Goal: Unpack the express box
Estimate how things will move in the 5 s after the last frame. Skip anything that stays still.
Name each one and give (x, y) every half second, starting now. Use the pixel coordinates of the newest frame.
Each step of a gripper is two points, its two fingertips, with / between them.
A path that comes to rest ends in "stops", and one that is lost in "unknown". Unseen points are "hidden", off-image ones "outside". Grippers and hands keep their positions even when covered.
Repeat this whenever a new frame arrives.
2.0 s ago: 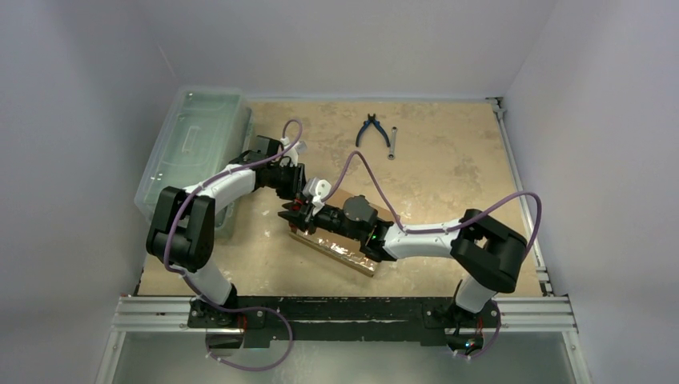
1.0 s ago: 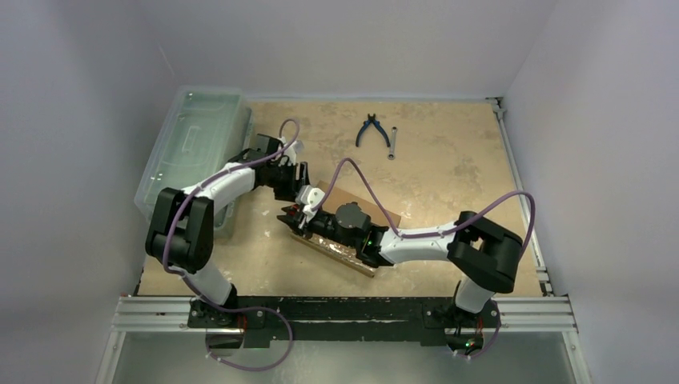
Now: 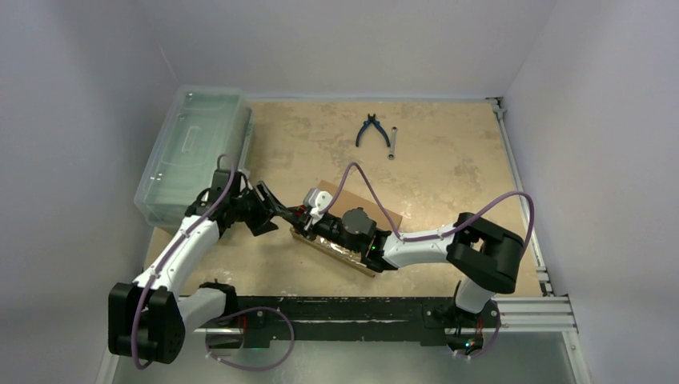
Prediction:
red utility knife: (300, 215) (302, 216) (303, 217) (308, 219) (313, 223) (326, 230) (337, 236) (347, 240) stops
robot's left gripper: (280, 225)/(291, 213) (293, 230)/(303, 221) (294, 229)/(299, 223) (294, 226)/(299, 221) (294, 222)/(299, 217) (293, 218)/(297, 214) (292, 216)/(297, 213) (290, 215)/(295, 211) (278, 215)/(294, 205) (297, 228)/(313, 216) (299, 227)/(311, 218)
robot's right gripper: (284, 214)/(287, 209) (286, 214)/(289, 209) (288, 216)/(291, 212) (294, 218)/(297, 213) (301, 222)/(304, 218) (316, 228)/(319, 223) (325, 230)/(328, 226) (334, 235)/(337, 231) stops

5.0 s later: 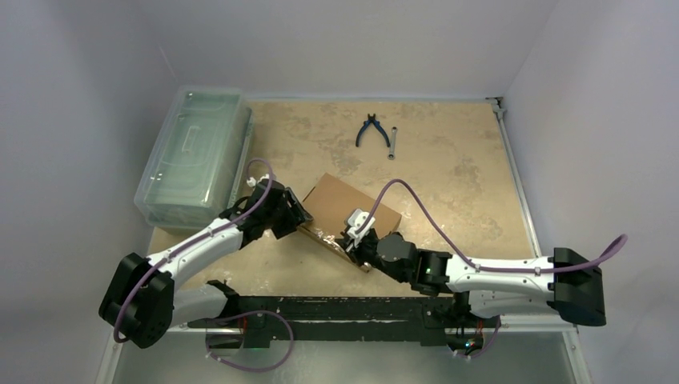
brown cardboard box: (348, 223) (350, 221) (347, 218) (346, 217) (346, 217) (347, 217) (349, 217) (348, 213) (345, 208) (341, 205) (342, 211)
red utility knife: (350, 245) (351, 244) (355, 245) (357, 245) (359, 245) (360, 246) (361, 246) (363, 247) (361, 246) (354, 241) (351, 231)
robot's left gripper: (298, 227)/(311, 218) (297, 221)/(308, 213) (294, 218)/(306, 210) (290, 215)/(302, 207) (282, 214)/(298, 205) (303, 229)/(321, 218) (317, 230)/(328, 223) (308, 219)/(318, 211) (306, 212)/(315, 204) (301, 211)/(311, 203) (300, 222)/(315, 214)
robot's right gripper: (336, 239)/(339, 234) (338, 238)/(341, 234) (341, 237)/(345, 233) (344, 236)/(348, 232) (347, 238)/(351, 234) (346, 237)/(350, 234) (347, 238)/(351, 234) (349, 239)/(353, 236) (353, 240)/(357, 236) (346, 229)/(350, 226) (325, 223)/(329, 218)

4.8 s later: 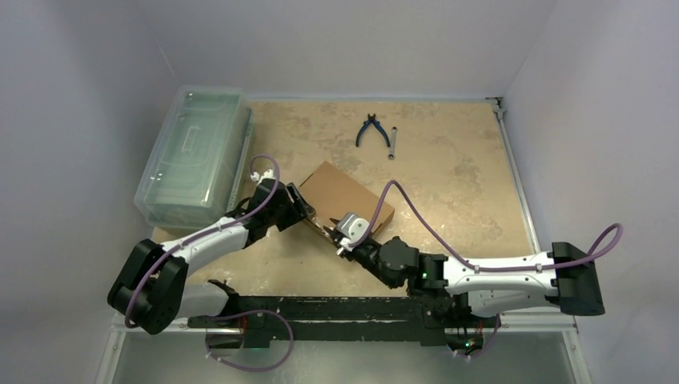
brown cardboard box: (342, 209) (342, 215) (342, 215) (340, 224) (341, 215) (339, 213) (336, 213) (333, 212) (328, 212) stops
red utility knife: (341, 234) (372, 224) (400, 224) (389, 213) (365, 157) (365, 162) (373, 184) (381, 207) (379, 177) (377, 189) (372, 196)
robot's left gripper: (300, 219)/(313, 211) (296, 195)/(320, 189) (298, 189)/(323, 188) (298, 212)/(320, 209) (304, 239)/(324, 233) (297, 230)/(321, 228) (305, 177)/(330, 176) (306, 201)/(327, 197) (290, 216)/(314, 211) (311, 221)/(330, 226) (346, 258)/(357, 279)
robot's right gripper: (325, 224)/(329, 220) (364, 202)/(369, 199) (400, 204)/(405, 204) (389, 193)/(394, 193) (354, 130)/(359, 129) (399, 156)/(404, 156) (396, 198)/(400, 199) (386, 188)/(390, 190) (378, 158)/(382, 158) (376, 169)/(380, 169) (372, 174)/(377, 175)

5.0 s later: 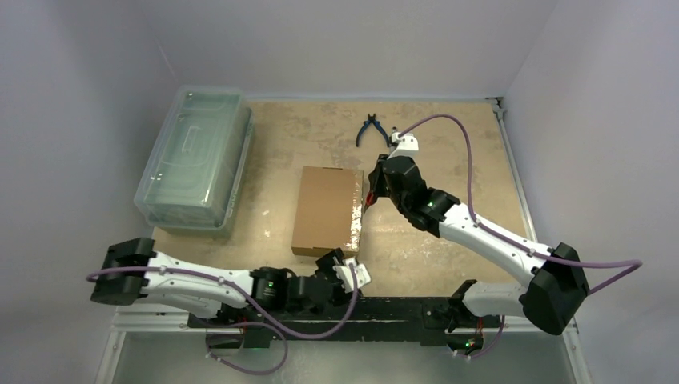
red utility knife: (371, 196) (369, 196) (369, 198) (367, 202) (366, 210) (367, 217) (364, 230) (363, 232) (368, 217) (376, 207) (399, 202)
robot's left gripper: (347, 259)/(357, 279) (336, 241)/(348, 258) (339, 238)/(351, 254) (337, 238)/(349, 252) (338, 233)/(349, 243) (344, 231)/(354, 239) (345, 231)/(354, 238) (346, 232)/(358, 242) (340, 238)/(356, 253) (331, 220)/(354, 234) (299, 203)/(322, 201)
robot's right gripper: (372, 174)/(377, 175) (369, 176)/(373, 176) (368, 177)/(373, 177) (366, 179)/(371, 180) (364, 190)/(369, 190) (368, 200)/(372, 200) (368, 211)/(373, 211) (368, 213)/(373, 214) (370, 195)/(375, 195) (374, 187)/(379, 187) (397, 188)/(401, 188)

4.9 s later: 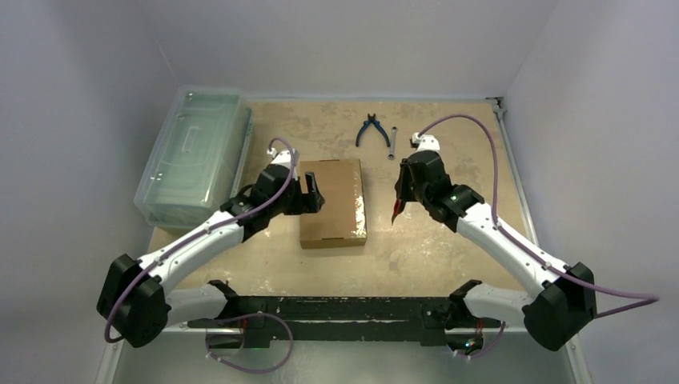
brown cardboard box: (332, 204) (334, 203) (332, 203) (330, 203) (330, 203) (330, 203) (330, 203) (336, 200) (343, 198) stops
robot's left gripper: (300, 202)/(324, 201) (304, 208)/(323, 205) (305, 206)/(324, 203) (298, 208)/(318, 205) (297, 209)/(317, 206) (299, 206)/(314, 202) (299, 214)/(315, 210) (310, 212)/(321, 208) (322, 211)/(333, 207) (319, 228)/(332, 224) (313, 213)/(328, 212)
robot's right gripper: (397, 185)/(402, 185) (384, 203)/(388, 202) (393, 197)/(398, 197) (399, 195)/(404, 195) (395, 199)/(416, 196) (358, 177)/(379, 176) (349, 197)/(365, 198) (348, 199)/(365, 199) (346, 185)/(366, 183) (318, 198)/(336, 194) (329, 179)/(352, 172)

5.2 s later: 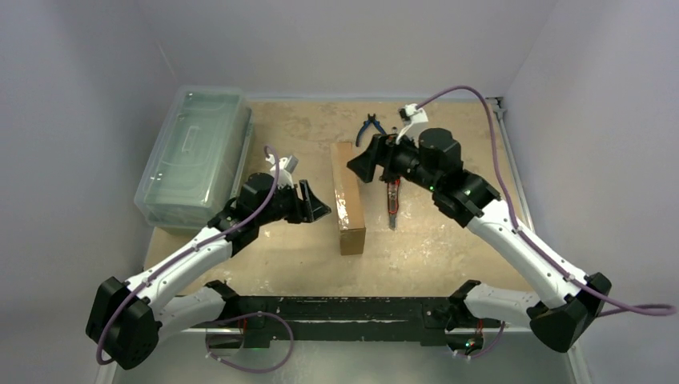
red utility knife: (394, 199) (394, 199) (394, 199) (394, 199) (394, 199) (398, 190) (403, 182) (396, 166) (378, 167) (373, 177) (368, 186)
robot's left gripper: (318, 209)/(329, 209) (332, 237)/(337, 237) (353, 237)/(358, 238) (348, 233)/(354, 234) (336, 227)/(349, 231) (334, 227)/(347, 232) (336, 221)/(350, 226) (356, 183)/(368, 191) (370, 183)/(381, 189) (372, 185)/(374, 186) (361, 191)/(362, 193)
robot's right gripper: (350, 163)/(372, 159) (344, 176)/(362, 175) (330, 179)/(343, 178) (354, 147)/(374, 149) (390, 152)/(413, 157) (386, 183)/(405, 184) (396, 187)/(402, 188) (408, 137)/(416, 139) (373, 154)/(380, 155) (366, 160)/(373, 161) (357, 173)/(377, 161)

